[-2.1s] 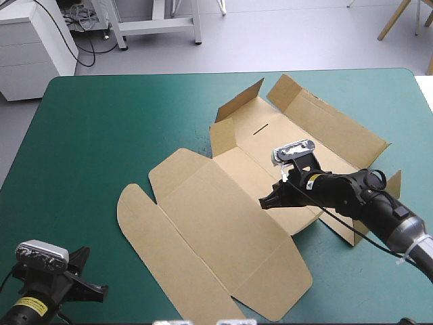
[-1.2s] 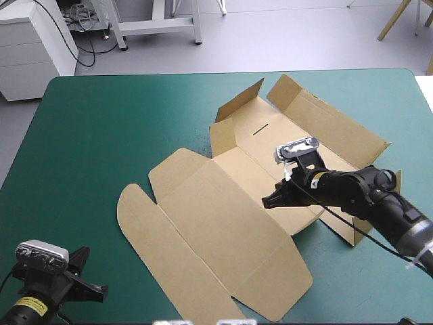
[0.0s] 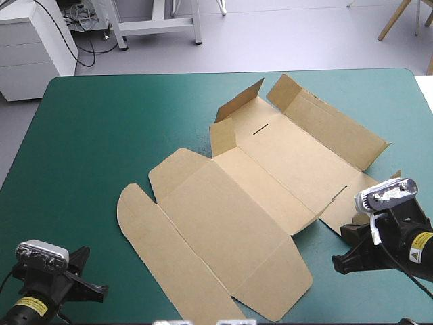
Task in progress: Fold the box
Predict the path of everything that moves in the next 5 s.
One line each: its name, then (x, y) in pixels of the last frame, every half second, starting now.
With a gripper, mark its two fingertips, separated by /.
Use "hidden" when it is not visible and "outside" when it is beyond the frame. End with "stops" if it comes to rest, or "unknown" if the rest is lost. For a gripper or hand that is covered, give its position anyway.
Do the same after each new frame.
brown cardboard box: (252, 198) (252, 198) (252, 198) (252, 198) (252, 198) (252, 198) (252, 198) (253, 197) (255, 197) (259, 206) (240, 199)
right gripper: (342, 232)/(341, 227) (343, 240)/(343, 234) (335, 248)/(344, 237) (323, 249)/(344, 232) (316, 238)/(335, 218) (312, 218)/(327, 203) (302, 210)/(326, 215) (308, 205)/(323, 210) (316, 198)/(320, 200) (307, 173)/(310, 174) (263, 149)/(264, 147)

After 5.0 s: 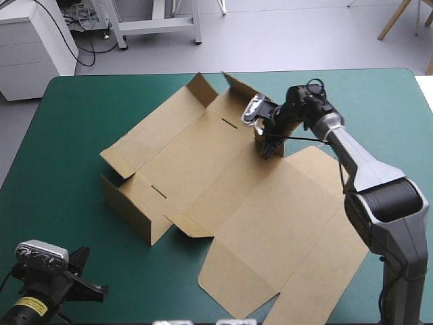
brown cardboard box: (242, 197) (216, 217) (223, 229) stops
left gripper: (85, 247)/(89, 248) (85, 247)/(89, 248) (85, 247)/(89, 248) (85, 247)/(89, 248) (85, 247)/(89, 248) (85, 247)/(89, 248) (85, 247)/(89, 248) (85, 247)/(89, 248) (85, 247)/(89, 248) (83, 243)/(88, 244) (90, 227)/(94, 229)
right gripper: (267, 148)/(269, 146) (221, 154)/(221, 150) (219, 166)/(219, 162) (218, 168)/(219, 160) (227, 160)/(228, 140) (302, 126)/(314, 110) (410, 125)/(424, 112) (418, 192)/(426, 180) (378, 237)/(382, 233) (366, 250)/(370, 248) (364, 253)/(368, 250)

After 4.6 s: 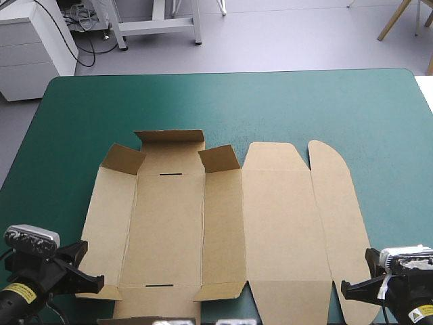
left gripper: (83, 241)/(87, 243) (92, 222)/(97, 224) (102, 202)/(106, 206) (67, 185)/(73, 192) (29, 194)/(37, 207) (36, 206)/(44, 218) (62, 221)/(72, 228) (88, 236)/(100, 237) (103, 245)/(116, 244) (107, 247)/(117, 248) (111, 243)/(115, 244)

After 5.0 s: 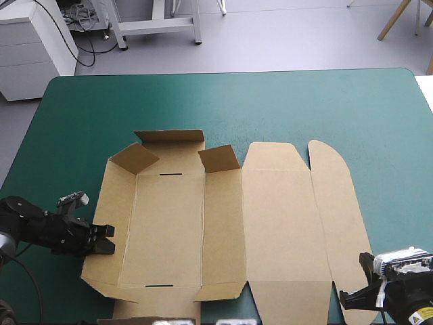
brown cardboard box: (225, 230) (224, 222) (232, 219) (254, 224) (265, 225) (267, 223) stops
left gripper: (111, 247)/(115, 248) (115, 196)/(119, 198) (140, 160)/(142, 163) (193, 145)/(195, 149) (221, 138)/(222, 142) (231, 136)/(232, 140) (238, 135)/(239, 139) (238, 135)/(239, 139) (237, 135)/(237, 139) stops
right gripper: (360, 255)/(364, 253) (360, 255)/(364, 253) (360, 255)/(364, 253) (360, 255)/(364, 253) (360, 255)/(364, 253) (360, 255)/(364, 253) (360, 255)/(364, 253) (359, 252)/(363, 249) (358, 241)/(361, 238) (365, 163)/(368, 159) (354, 124)/(355, 119)

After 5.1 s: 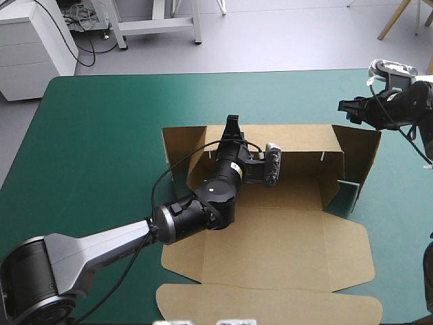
brown cardboard box: (267, 221) (267, 222) (263, 224) (263, 224) (263, 224) (264, 224) (264, 223) (265, 222) (266, 221) (265, 218) (259, 216)
left gripper: (233, 135)/(234, 139) (231, 135)/(231, 139) (231, 135)/(231, 139) (233, 135)/(233, 139) (234, 135)/(235, 139) (235, 135)/(236, 139) (237, 134)/(237, 138) (244, 132)/(245, 138) (254, 130)/(254, 139) (245, 119)/(247, 136) (163, 93)/(180, 120)
right gripper: (348, 121)/(348, 116) (354, 137)/(354, 133) (343, 168)/(344, 164) (331, 191)/(335, 180) (320, 183)/(332, 171) (318, 181)/(330, 167) (316, 178)/(327, 164) (318, 175)/(329, 162) (321, 172)/(331, 160) (323, 168)/(332, 158) (324, 157)/(330, 153)

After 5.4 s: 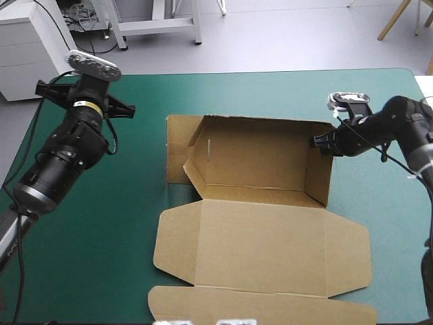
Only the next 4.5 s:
brown cardboard box: (257, 221) (274, 225) (272, 225) (269, 224) (267, 225) (270, 226) (272, 228) (264, 225) (254, 220) (243, 216)
left gripper: (70, 97)/(116, 106) (59, 138)/(94, 146) (63, 141)/(97, 148) (68, 144)/(101, 150) (72, 146)/(104, 152) (74, 148)/(105, 155) (77, 151)/(106, 157) (101, 147)/(122, 154) (128, 142)/(141, 148) (156, 137)/(159, 143)
right gripper: (319, 150)/(324, 149) (306, 146)/(311, 144) (309, 146)/(320, 144) (312, 146)/(329, 143) (313, 147)/(334, 145) (310, 155)/(325, 152) (308, 162)/(315, 159) (303, 161)/(310, 159) (299, 158)/(305, 157) (294, 155)/(300, 155)

